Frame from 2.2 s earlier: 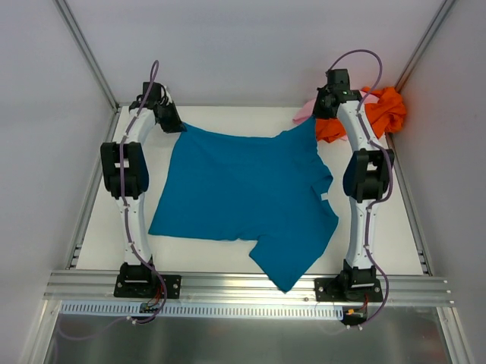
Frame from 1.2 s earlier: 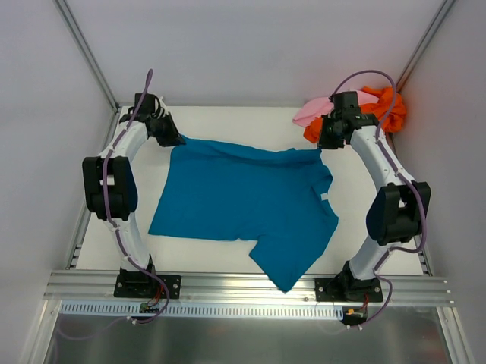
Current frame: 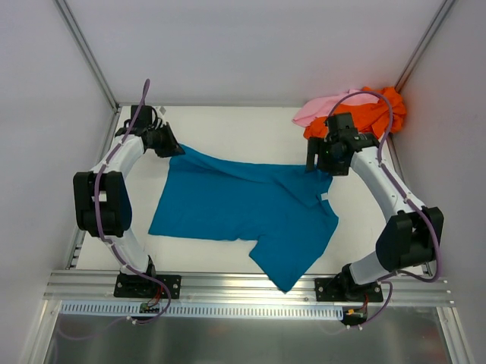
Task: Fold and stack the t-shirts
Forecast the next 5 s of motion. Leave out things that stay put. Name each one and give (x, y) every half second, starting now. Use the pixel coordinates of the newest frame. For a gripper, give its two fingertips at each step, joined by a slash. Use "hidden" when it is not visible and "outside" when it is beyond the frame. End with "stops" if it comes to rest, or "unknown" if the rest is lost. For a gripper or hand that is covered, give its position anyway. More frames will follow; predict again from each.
robot's left gripper: (183, 152)/(184, 152) (180, 161)/(180, 161) (180, 152)/(180, 151) (183, 175)/(184, 174) (171, 173)/(193, 165) (177, 171)/(189, 167) (182, 169)/(182, 169) (181, 163)/(182, 163) (186, 135)/(187, 134) (193, 124)/(193, 124) (193, 145)/(193, 145)
robot's right gripper: (307, 171)/(329, 174) (304, 166)/(326, 168) stops

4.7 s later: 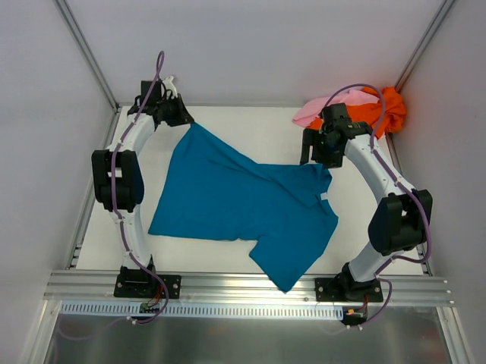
robot's left gripper: (194, 121)/(194, 121) (191, 159)/(191, 159) (180, 169)/(181, 169) (160, 186)/(183, 184) (164, 162)/(185, 153) (168, 148)/(188, 139) (173, 149)/(194, 141) stops
robot's right gripper: (301, 163)/(323, 167) (301, 164)/(322, 167) (300, 163)/(321, 167) (300, 163)/(321, 167) (296, 162)/(317, 166) (287, 159)/(304, 163) (287, 166)/(303, 170) (281, 170)/(296, 174) (280, 172)/(294, 176) (284, 173)/(287, 174) (284, 171)/(290, 172)

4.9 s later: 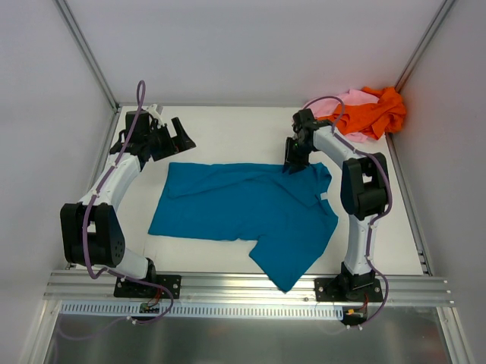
robot's right gripper: (284, 171)/(290, 172) (289, 169)/(295, 170) (289, 171)/(295, 172) (289, 172)/(290, 172) (284, 171)/(291, 173) (285, 171)/(291, 173) (284, 174)/(290, 175) (287, 175)/(287, 175) (290, 173)/(290, 173) (285, 189)/(297, 191) (289, 176)/(301, 176)

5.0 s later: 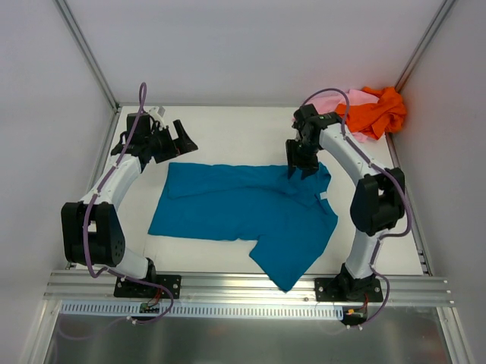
robot's left gripper: (177, 154)/(197, 147) (177, 155)/(197, 148) (177, 155)/(197, 148) (168, 182)/(188, 171) (165, 197)/(184, 184) (165, 203)/(183, 190) (172, 191)/(175, 189) (173, 185)/(173, 184) (172, 146)/(172, 146) (180, 132)/(181, 132) (183, 156)/(184, 155)
robot's right gripper: (289, 177)/(302, 178) (287, 182)/(298, 182) (292, 195)/(303, 195) (287, 183)/(299, 184) (288, 177)/(300, 178) (290, 176)/(302, 177) stops

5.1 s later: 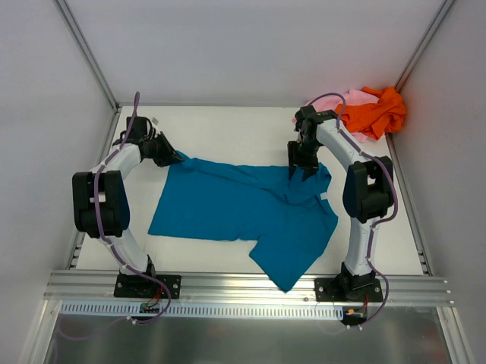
robot's left gripper: (183, 160)/(183, 159) (176, 167)/(177, 166) (163, 183)/(178, 173) (160, 188)/(179, 175) (159, 183)/(178, 170) (159, 184)/(179, 170) (159, 182)/(178, 169) (159, 181)/(178, 168) (160, 182)/(179, 169) (160, 182)/(179, 169) (171, 166)/(187, 153)
robot's right gripper: (291, 178)/(303, 180) (291, 178)/(303, 179) (290, 178)/(303, 180) (286, 184)/(297, 185) (275, 193)/(286, 194) (277, 195)/(286, 196) (282, 197)/(283, 197) (287, 203)/(287, 203) (299, 198)/(299, 198) (294, 195)/(303, 195) (289, 180)/(302, 181)

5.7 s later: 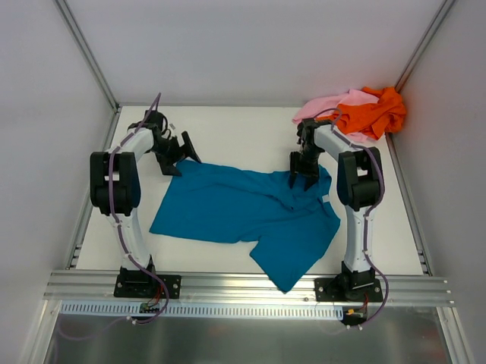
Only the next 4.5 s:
teal t-shirt: (252, 212) (251, 206) (248, 192) (253, 178) (255, 172) stops
robot's left gripper: (182, 175)/(201, 162) (177, 178)/(198, 167) (178, 162)/(197, 151) (178, 156)/(197, 145) (179, 153)/(198, 142) (162, 136)/(179, 124) (172, 188)/(190, 176) (170, 187)/(190, 177) (170, 192)/(191, 183) (164, 197)/(187, 188)
robot's right gripper: (292, 187)/(305, 189) (290, 184)/(303, 187) (284, 165)/(300, 170) (285, 142)/(303, 153) (284, 125)/(300, 134) (294, 129)/(315, 136) (297, 227)/(321, 233) (294, 236)/(313, 241) (294, 237)/(301, 239) (297, 238)/(297, 238)

